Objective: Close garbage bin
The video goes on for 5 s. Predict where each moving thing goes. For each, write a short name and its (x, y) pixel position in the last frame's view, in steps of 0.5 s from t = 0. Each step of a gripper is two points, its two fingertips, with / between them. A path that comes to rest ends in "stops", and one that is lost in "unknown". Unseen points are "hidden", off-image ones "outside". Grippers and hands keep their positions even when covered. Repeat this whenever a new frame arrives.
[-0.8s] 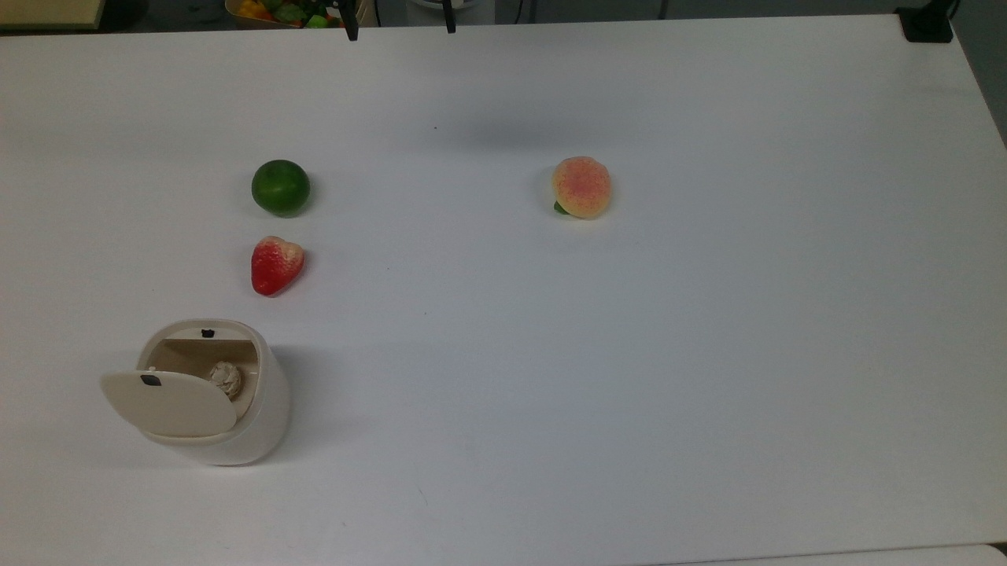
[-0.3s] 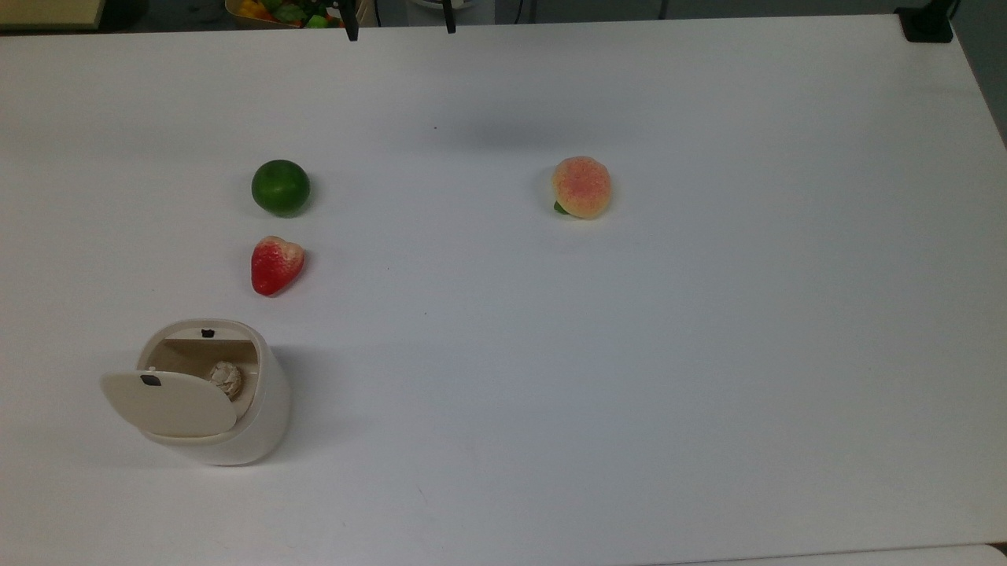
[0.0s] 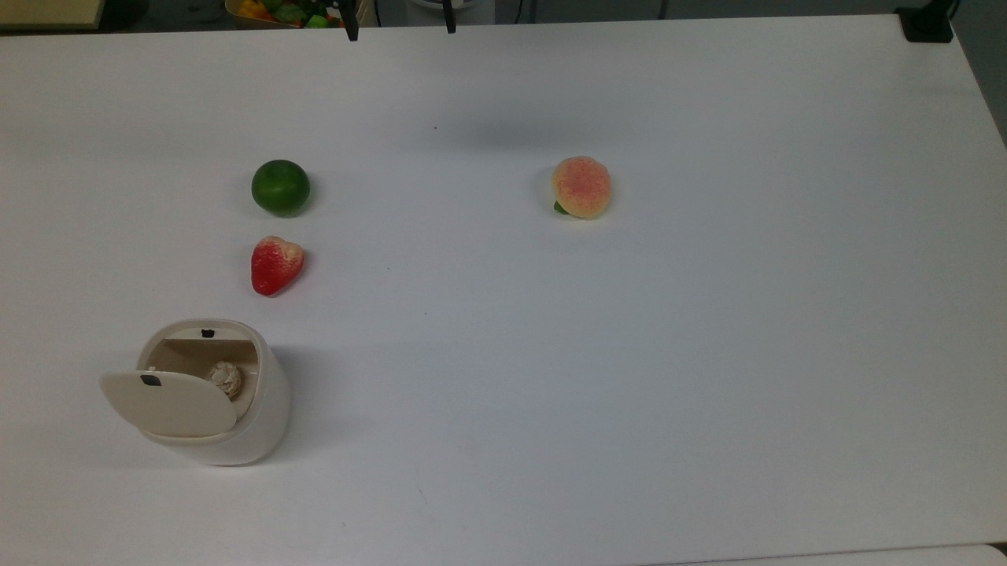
gripper: (359, 38)/(448, 32) (368, 43)/(441, 37) (385, 49)/(425, 46) (405, 49)/(406, 49) (372, 108)/(373, 108) (259, 205)/(259, 205) (137, 285)/(138, 286) (95, 352)/(96, 353) (114, 392)/(114, 393) (126, 398)/(127, 398) (141, 390)/(142, 391)

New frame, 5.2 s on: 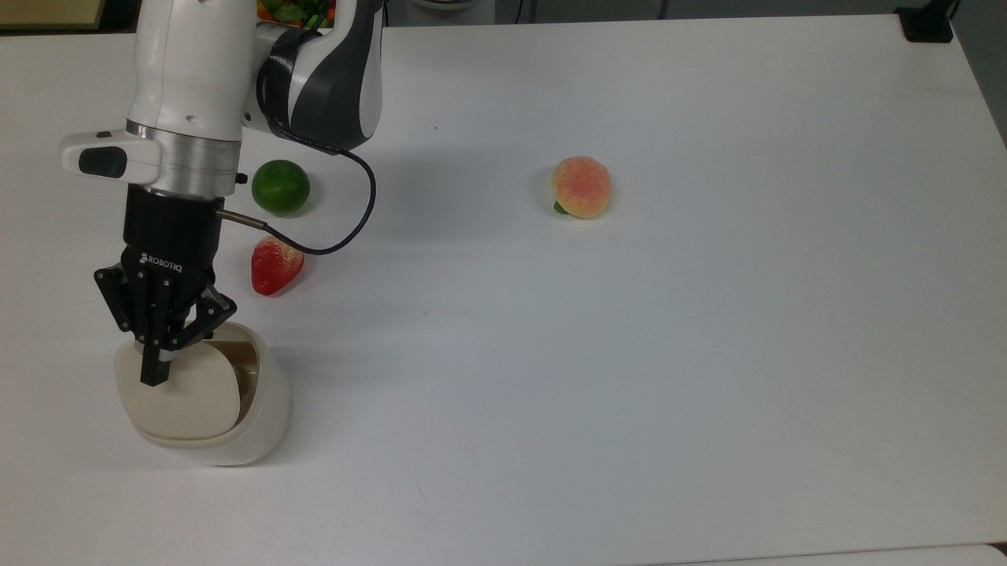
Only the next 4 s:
gripper: (153, 383)/(153, 383) (190, 361)/(191, 361) (204, 352)/(205, 352) (204, 351)/(205, 351) (191, 326)/(192, 327) (210, 180)/(249, 189) (294, 28)/(376, 37) outside (383, 23)/(473, 13)

